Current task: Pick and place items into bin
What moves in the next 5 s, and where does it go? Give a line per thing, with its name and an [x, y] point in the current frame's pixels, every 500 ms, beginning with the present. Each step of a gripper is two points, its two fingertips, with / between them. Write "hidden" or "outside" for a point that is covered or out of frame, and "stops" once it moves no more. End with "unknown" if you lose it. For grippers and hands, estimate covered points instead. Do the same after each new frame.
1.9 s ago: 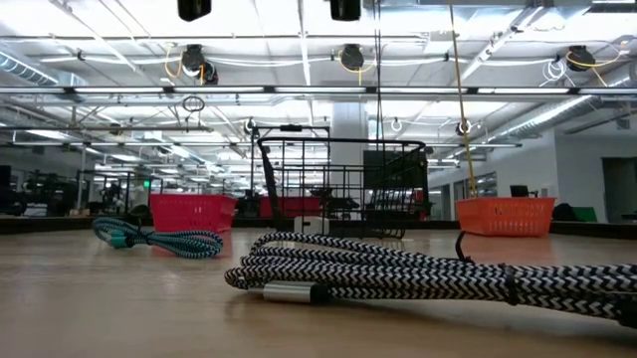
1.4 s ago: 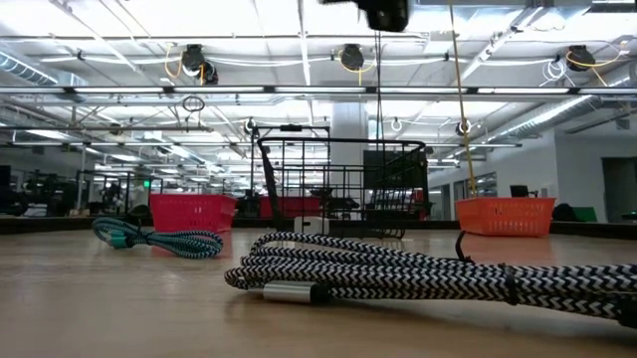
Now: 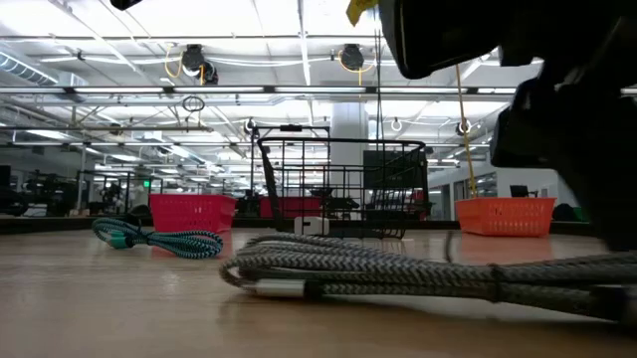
black and white braided cable: [443, 278] [404, 198] [365, 117] [324, 42] hidden hidden hidden hidden [210, 65] [206, 150] [205, 186]
robot's left gripper: outside outside outside outside outside outside outside outside [210, 61]/[213, 57] [214, 136]/[218, 135] [210, 170]/[214, 170]
robot's right gripper: outside [624, 342]/[590, 334] [461, 160]/[461, 164] [336, 41]/[338, 46] outside outside outside outside/[296, 3] outside outside outside

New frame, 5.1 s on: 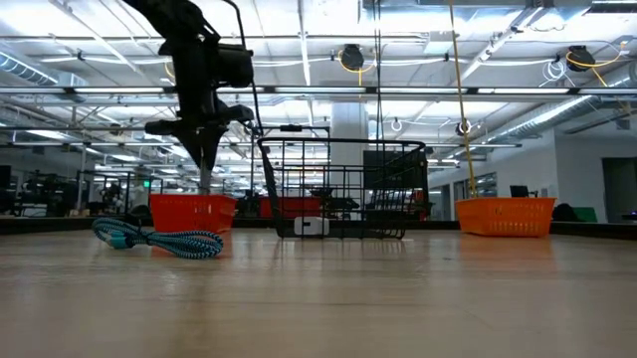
teal braided cable: [157, 239] [157, 239] [157, 239] [157, 239] [157, 239] [164, 236] [153, 166] [150, 96] [180, 110] [191, 155] [198, 195]
robot's left gripper: [204, 172]/[211, 171] [191, 171]/[204, 169] [196, 144]/[215, 134] [185, 85]/[188, 65] [147, 143]/[128, 131] [128, 246]/[100, 252] [94, 215]/[92, 215] [105, 97]/[108, 92] [173, 113]/[177, 111] [196, 164]/[202, 161] [190, 176]/[201, 172]
robot's right gripper: outside outside outside/[377, 27] [382, 10]/[391, 47] [388, 19]/[399, 56] [389, 20]/[401, 57] [388, 20]/[401, 57] [387, 17]/[398, 55] outside/[375, 23] stops

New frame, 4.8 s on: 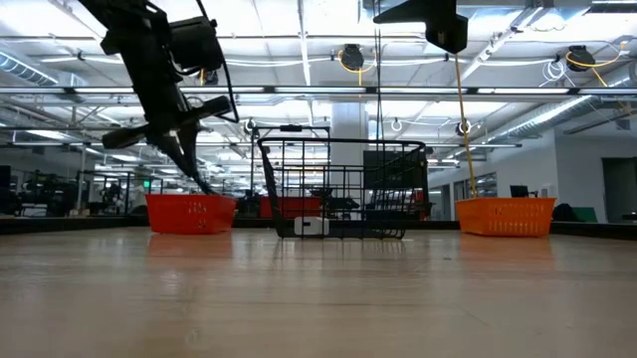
teal braided cable: [202, 187] [193, 204] stops
large white charger block: hidden hidden hidden hidden hidden hidden hidden [3, 233] [12, 228] [83, 192] [246, 97]
robot's left gripper: [194, 177]/[196, 177] [183, 171]/[210, 158] [126, 121]/[152, 92] outside outside outside outside outside outside [65, 217]/[96, 198] [260, 90]/[281, 61]
robot's right gripper: outside/[373, 20] outside/[373, 20] outside/[373, 20] outside/[374, 22] outside/[374, 29] outside/[375, 29] outside/[375, 29] outside/[374, 29] outside/[374, 29] outside/[372, 34] outside/[374, 11]

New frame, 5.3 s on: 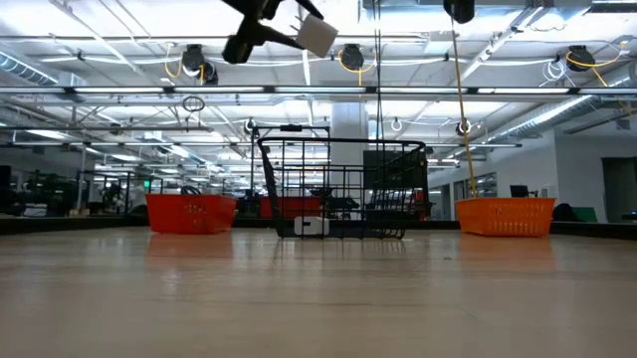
large white charger block: [317, 36] [312, 104] [297, 189] [292, 223] stops
small white charger block: [312, 226] [312, 226] [351, 223] [363, 222] stops
robot's left gripper: [306, 48]/[321, 20] [303, 110]/[317, 91] [316, 155]/[336, 132] [336, 62]/[343, 40] outside outside outside outside outside [56, 226]/[57, 226] [231, 109]/[231, 108]
robot's right gripper: outside outside outside/[391, 18] outside/[388, 9] outside/[389, 11] outside/[392, 19] outside/[393, 16] outside/[394, 17] outside/[411, 35] [474, 30]/[476, 69] [475, 51]/[478, 88]

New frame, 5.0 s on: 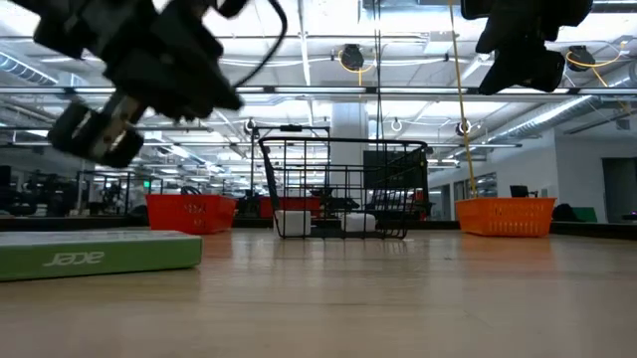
Acer card reader box: [85, 254] [105, 251] [126, 249] [195, 255] [280, 253] [265, 253] [232, 229] [233, 204] [252, 193] [267, 192] [275, 191]
robot's left gripper: [231, 109]/[231, 108] outside outside [119, 264]/[120, 263] [216, 213]/[216, 213] [170, 256]/[170, 256] [195, 256]/[195, 256] [213, 241]/[213, 241] [250, 213]/[250, 212] [252, 208]/[254, 206] [257, 195]/[259, 193]
robot's right gripper: [475, 51]/[478, 88] [479, 94]/[487, 137] [447, 170]/[465, 216] [420, 199]/[443, 245] [333, 212]/[365, 261] [309, 227]/[344, 275] [274, 162]/[300, 222] [246, 109]/[264, 167] [266, 166]/[290, 217] [268, 148]/[292, 209] [273, 138]/[297, 204]

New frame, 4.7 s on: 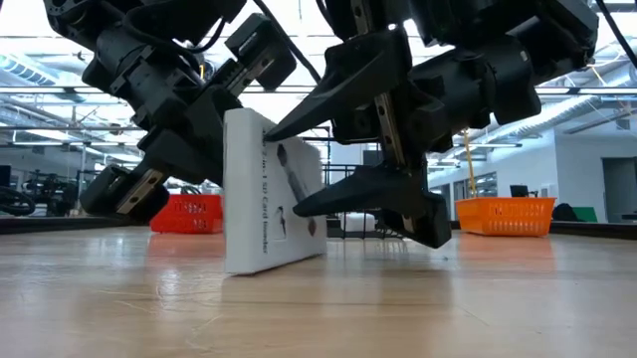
Acer card reader box: [273, 191] [276, 191] [278, 191] [278, 191] [278, 191] [278, 191] [278, 191] [278, 188] [289, 151] [343, 52] [423, 50]
robot's left gripper: [256, 200]/[257, 198] [257, 195]/[258, 194] [232, 218]/[235, 215] [184, 253]/[190, 248] [127, 233]/[132, 230] [184, 80]/[187, 76] [174, 55]/[176, 52] [175, 57]/[178, 54] [175, 58]/[177, 54] [176, 56]/[179, 53] [205, 21]/[206, 17]
robot's right gripper: [271, 144]/[294, 208] [273, 137]/[297, 204] [336, 159]/[361, 222] [383, 58]/[372, 100] [366, 60]/[347, 79] [360, 71]/[334, 88] [339, 88]/[303, 99] [325, 146]/[290, 148] [298, 106]/[295, 108] [352, 23]/[352, 27] [446, 28]/[448, 30]

